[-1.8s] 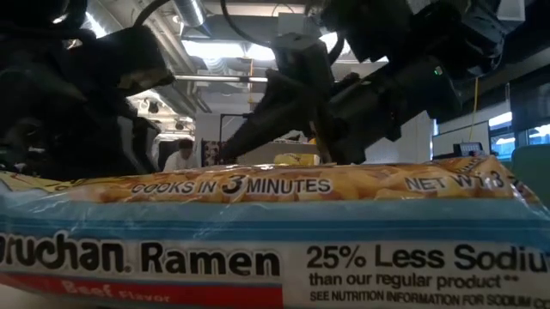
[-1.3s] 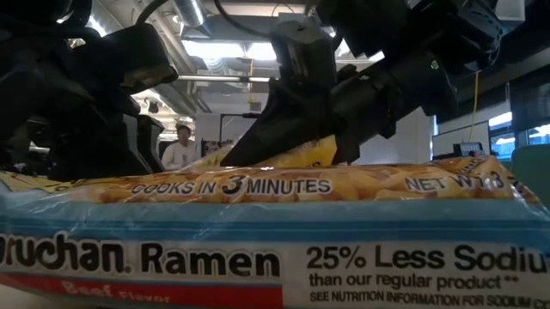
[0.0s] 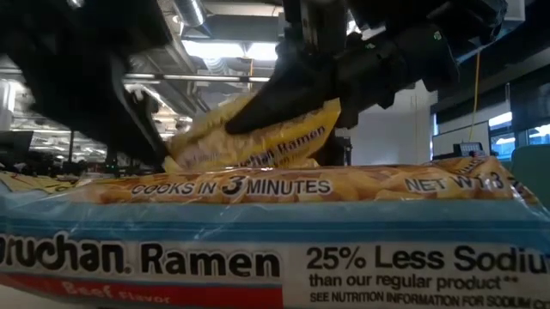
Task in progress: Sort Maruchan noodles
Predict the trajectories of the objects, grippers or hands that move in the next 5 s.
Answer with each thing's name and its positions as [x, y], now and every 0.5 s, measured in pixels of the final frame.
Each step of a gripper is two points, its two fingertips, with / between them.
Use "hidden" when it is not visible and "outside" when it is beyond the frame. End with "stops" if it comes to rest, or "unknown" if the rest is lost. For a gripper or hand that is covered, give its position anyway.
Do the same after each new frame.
yellow chicken ramen packet: [255, 140] [281, 81] [306, 22] hidden hidden hidden hidden hidden [242, 81] [236, 89] [242, 88]
robot's left gripper: [174, 172]/[160, 169] [155, 73]/[136, 53] [181, 83]/[166, 54] [245, 5]/outside outside outside outside [239, 46]/[233, 32] [229, 96]/[225, 88] [221, 111]/[218, 105] [225, 107]/[224, 101]
robot's right gripper: [231, 130]/[240, 153] [249, 80]/[253, 104] [295, 13]/[294, 35] outside outside outside outside outside/[312, 2] outside/[264, 13] [237, 67]/[247, 87] [232, 87]/[238, 96]

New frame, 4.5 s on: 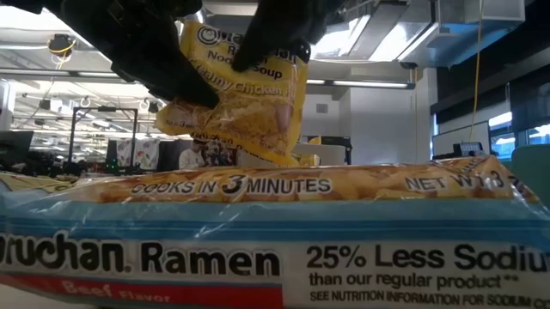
yellow chicken ramen packet: [236, 89] [242, 88] [254, 73] [294, 62] [294, 111] [290, 148] [285, 162] stops
robot's left gripper: [221, 111]/[218, 105] [225, 107]/[224, 101] [211, 98]/[207, 88] [186, 99]/[179, 89] [186, 99]/[178, 91] [187, 99]/[180, 90] [187, 99]/[179, 90] [192, 101]/[186, 94] [192, 103]/[186, 96] [135, 93]/[124, 68] [18, 134]/[15, 136]
robot's right gripper: [237, 67]/[247, 87] [232, 87]/[238, 96] [249, 70]/[251, 76] [288, 62]/[288, 66] [286, 124]/[287, 125] [280, 155]/[281, 155] [275, 162]/[279, 159] [266, 133]/[271, 132] [280, 101]/[280, 103] [353, 75]/[348, 80] [389, 54]/[372, 71]

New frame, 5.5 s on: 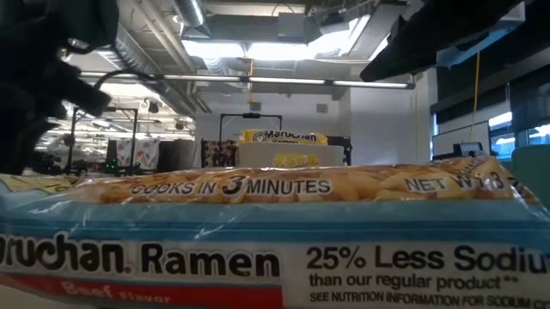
robot's left gripper: [11, 177]/outside [95, 183]/[87, 177] [196, 184]/[201, 173] [224, 143]/[224, 126] [155, 173]/[152, 177] [156, 173]/[150, 167] [168, 164]/[162, 156] [180, 156]/[178, 147] [171, 175]/[178, 165] [163, 206]/[169, 185] [169, 210]/[182, 178]
robot's right gripper: [380, 63]/[367, 77] [375, 54]/[362, 70] [370, 45]/[359, 64] [364, 31]/[354, 53] [322, 143]/[314, 150] [315, 204]/[315, 197] [357, 124]/[355, 126] [321, 134]/[319, 145] [298, 147]/[298, 160] [300, 169]/[299, 175] [311, 188]/[308, 188]

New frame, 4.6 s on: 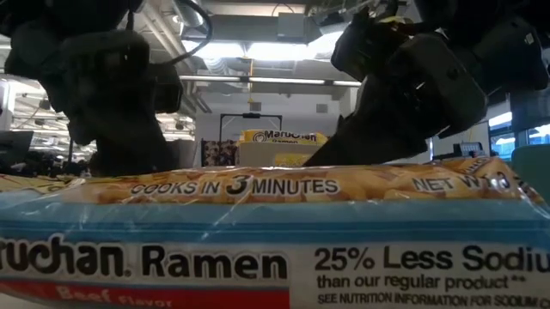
blue beef ramen packet: [278, 243] [278, 243] [278, 243] [278, 243] [276, 252] stops
yellow chicken ramen packet: hidden hidden hidden [236, 187] [242, 173] [260, 143] [282, 103] [294, 88] [304, 61] [296, 67] [296, 111]
robot's left gripper: [167, 204]/[172, 174] [175, 205]/[188, 171] [213, 212]/[227, 170] [228, 205]/[238, 172] [231, 196]/[237, 172] [243, 144]/[236, 132] [271, 86]/[274, 87] [280, 68]/[285, 70] [249, 34]/[257, 31] [189, 46]/[185, 52] [196, 106]/[186, 113]
robot's right gripper: [303, 174]/[301, 178] [312, 189]/[309, 189] [314, 204]/[311, 198] [307, 206]/[306, 197] [308, 184]/[307, 184] [325, 49]/[314, 94] [311, 57]/[306, 110] [295, 56]/[290, 92] [299, 45]/[296, 61] [287, 40]/[287, 46] [287, 114]/[287, 117]

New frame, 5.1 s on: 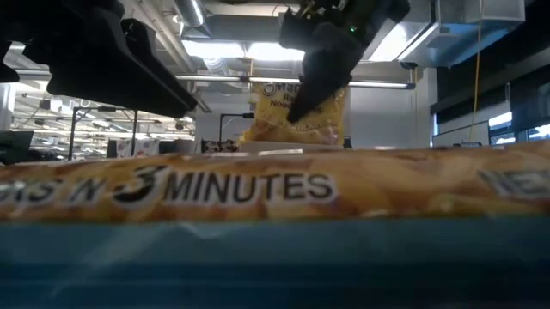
yellow chicken ramen packet: [297, 121] [295, 137] [293, 152] [292, 161] [292, 161] [292, 161] [288, 161] [279, 161] stops
robot's left gripper: [196, 106]/[187, 113] [196, 106]/[186, 113] [195, 107]/[185, 113] [199, 102]/[189, 106] [207, 113]/[201, 114] [199, 156]/[206, 164] [200, 174]/[208, 185] [199, 177]/[207, 188] [178, 176]/[170, 175] [187, 153]/[174, 146] [188, 152]/[176, 146]
robot's right gripper: [290, 120]/[290, 123] [286, 145]/[286, 147] [290, 146]/[290, 149] [323, 51]/[313, 64] [392, 158]/[384, 154] [379, 179]/[378, 176] [350, 183]/[350, 181] [335, 173]/[336, 171] [401, 45]/[390, 56] outside/[368, 22] [392, 107]/[360, 127]

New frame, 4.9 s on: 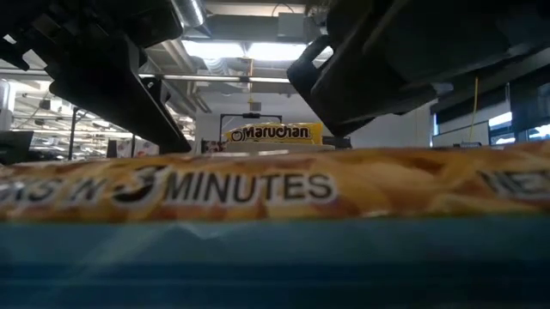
blue beef ramen packet: [275, 256] [258, 237] [276, 215] [291, 205] [287, 202] [286, 202] [287, 205] [295, 207] [295, 207] [329, 178] [363, 149]
robot's left gripper: [188, 152]/[176, 145] [188, 152]/[176, 146] [187, 153]/[175, 146] [209, 110]/[197, 86] [218, 196]/[212, 192] [213, 205]/[207, 204] [214, 203]/[209, 202] [215, 202]/[210, 201] [215, 203]/[210, 201] [203, 154]/[189, 140] [183, 139]/[160, 120]
robot's right gripper: [385, 71]/[352, 96] [369, 200]/[349, 204] [350, 193]/[345, 190] [363, 129]/[362, 129] [340, 156]/[341, 164] [328, 179]/[342, 209] [296, 182]/[318, 226] [297, 171]/[313, 228] [295, 181]/[304, 213] [298, 189]/[300, 198] [335, 131]/[334, 137]

